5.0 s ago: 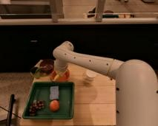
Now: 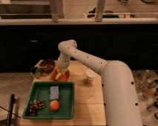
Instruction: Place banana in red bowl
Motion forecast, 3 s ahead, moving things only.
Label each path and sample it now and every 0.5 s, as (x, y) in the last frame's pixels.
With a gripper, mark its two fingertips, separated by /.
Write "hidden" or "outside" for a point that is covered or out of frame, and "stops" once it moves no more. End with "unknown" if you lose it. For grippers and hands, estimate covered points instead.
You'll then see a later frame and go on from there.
robot's right gripper: (60, 74)/(59, 74) (60, 74)/(59, 73) (61, 74)/(60, 73) (64, 76)/(57, 72) (67, 77)/(54, 69) stops

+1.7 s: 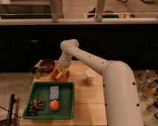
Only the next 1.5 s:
robot's right gripper: (65, 76)/(56, 71) (67, 77)/(54, 69) (67, 76)/(54, 69) (68, 75)/(54, 68)

